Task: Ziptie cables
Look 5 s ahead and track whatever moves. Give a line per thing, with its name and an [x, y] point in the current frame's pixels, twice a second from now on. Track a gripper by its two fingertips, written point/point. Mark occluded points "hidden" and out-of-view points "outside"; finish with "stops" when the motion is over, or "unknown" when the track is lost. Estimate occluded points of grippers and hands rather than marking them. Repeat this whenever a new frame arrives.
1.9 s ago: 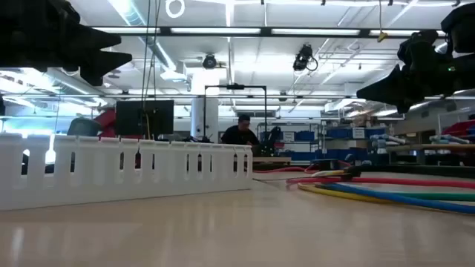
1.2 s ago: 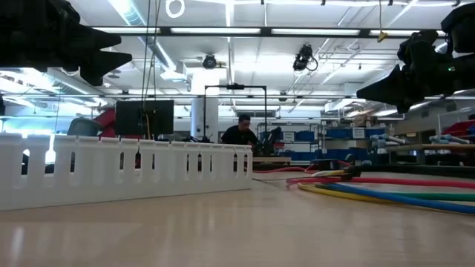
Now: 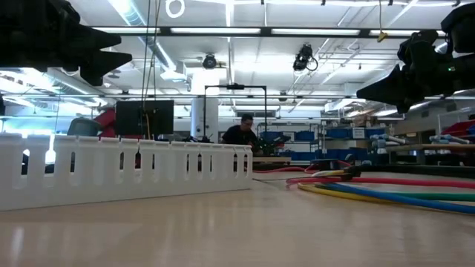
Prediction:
robot's left gripper: [133, 58]/[121, 40] [133, 57]/[121, 40] [133, 58]/[121, 40] [133, 58]/[121, 40] [133, 53]/[121, 35] [133, 52]/[121, 33] [133, 60]/[123, 43] [133, 62]/[124, 45] [133, 62]/[124, 46] [133, 72]/[124, 55] [133, 74]/[124, 57]
robot's right gripper: [358, 94]/[358, 94] [358, 94]/[358, 94] [358, 94]/[358, 94] [358, 94]/[358, 94] [358, 94]/[358, 94] [357, 90]/[357, 91] [358, 92]/[358, 92] [333, 89]/[333, 89] [289, 115]/[289, 115] [265, 142]/[267, 144] [268, 163]/[273, 166]

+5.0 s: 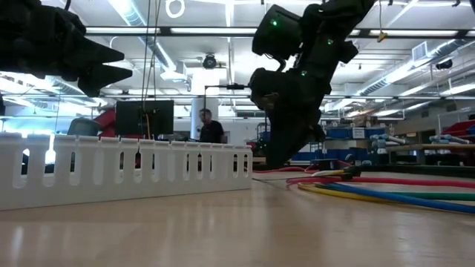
black zip tie: [281, 180] [281, 180] [284, 179] [281, 163] [276, 154] [267, 151] [259, 147] [254, 145] [250, 143] [242, 138] [233, 132]
robot's left gripper: [133, 74]/[124, 57] [133, 74]/[124, 58] [133, 76]/[125, 60] [147, 84]/[142, 69] [197, 84]/[192, 71] [238, 126]/[232, 126] [246, 137]/[242, 138] [244, 140]/[242, 140] [242, 143]/[242, 143] [234, 150]/[234, 150] [238, 140]/[238, 140]
robot's right gripper: [268, 163]/[273, 166] [266, 181]/[271, 184] [277, 189]/[277, 189] [274, 157]/[274, 157] [270, 154]/[270, 154] [265, 150]/[265, 150] [259, 146]/[259, 146] [255, 143]/[255, 143] [253, 142]/[253, 142] [251, 141]/[252, 142] [319, 118]/[320, 117]

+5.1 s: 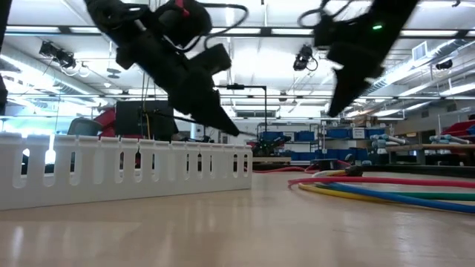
black zip tie: [231, 131] [228, 102] [226, 80] [227, 85] [228, 95] [227, 95] [226, 89] [225, 85] stops
robot's left gripper: [238, 132]/[238, 132] [245, 82]/[245, 82] [236, 80]/[236, 80] [236, 83]/[236, 83] [231, 99]/[231, 99] [229, 101]/[229, 101] [231, 86]/[231, 86] stops
robot's right gripper: [333, 115]/[335, 114] [320, 111]/[324, 114] [309, 93]/[313, 97] [295, 78]/[298, 83] [295, 77]/[298, 81] [295, 78]/[298, 82] [289, 79]/[292, 84] [285, 68]/[287, 74] [284, 66]/[286, 76] [282, 64]/[284, 73] [278, 60]/[278, 61]

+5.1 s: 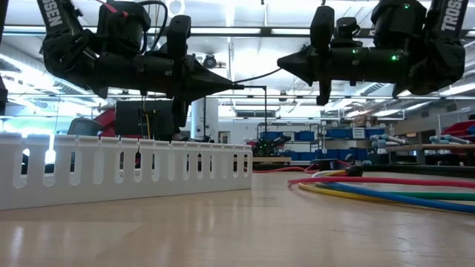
black zip tie: [225, 84] [232, 103] [236, 115] [245, 113] [253, 111] [253, 110] [255, 109] [257, 109] [259, 110] [260, 110] hidden
robot's left gripper: [232, 85]/[232, 85] [232, 87]/[233, 80] [250, 87]/[251, 74] [265, 74]/[267, 63] [266, 70]/[266, 70] [266, 71]/[266, 71] [251, 81]/[251, 81] [250, 80]/[250, 79] [247, 88]/[250, 77] [270, 90]/[273, 78] [271, 84]/[274, 72]
robot's right gripper: [278, 61]/[278, 61] [274, 69]/[274, 69] [267, 68]/[267, 68] [251, 62]/[251, 62] [251, 58]/[251, 58] [251, 52]/[251, 59] [262, 51]/[261, 61] [263, 49]/[261, 58] [265, 46]/[262, 55] [265, 47]/[262, 56] [265, 51]/[262, 60]

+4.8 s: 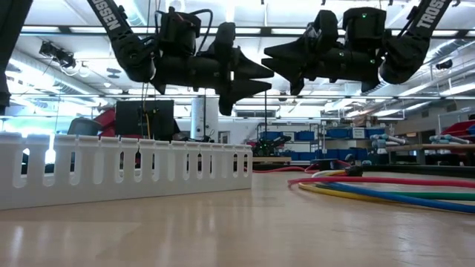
black zip tie: hidden [276, 181] [276, 181] [276, 181] [276, 181] [276, 180] [275, 179] [271, 167] [261, 139] [248, 120] [246, 118]
robot's left gripper: [271, 86]/[274, 74] [270, 89]/[273, 78] [276, 125]/[281, 119] [309, 161]/[315, 158] [308, 176]/[315, 175] [315, 176]/[323, 176] [313, 178]/[318, 179] [310, 168]/[310, 168] [298, 124]/[298, 124] [276, 81]/[276, 81] [277, 81]/[277, 81]
robot's right gripper: [265, 51]/[262, 59] [269, 76]/[268, 83] [312, 101]/[314, 104] [326, 97]/[327, 100] [325, 96]/[326, 98] [325, 95]/[326, 98] [324, 94]/[325, 96] [326, 95]/[327, 98] [333, 119]/[334, 122] [322, 94]/[323, 97] [297, 79]/[299, 88]

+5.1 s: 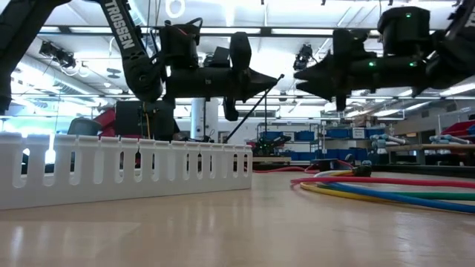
black zip tie: [246, 118] [246, 118] [246, 119] [248, 122] [253, 126] [257, 129] [257, 130] [256, 137] [247, 142] [239, 141] [235, 141]
robot's left gripper: [277, 81]/[277, 81] [278, 80]/[278, 80] [278, 82]/[278, 82] [279, 91]/[280, 87] [289, 92]/[291, 88] [286, 96]/[287, 91] [286, 96]/[286, 95] [279, 106]/[279, 106] [268, 115]/[268, 115] [264, 120]/[264, 120] [237, 115]/[237, 115]
robot's right gripper: [293, 74]/[295, 83] [280, 75]/[281, 83] [279, 77]/[279, 78] [280, 77]/[280, 78] [280, 81]/[280, 81] [280, 84]/[280, 84] [280, 86]/[280, 87] [282, 84]/[282, 93] [284, 97]/[285, 104] [288, 108]/[288, 116] [287, 107]/[285, 110]

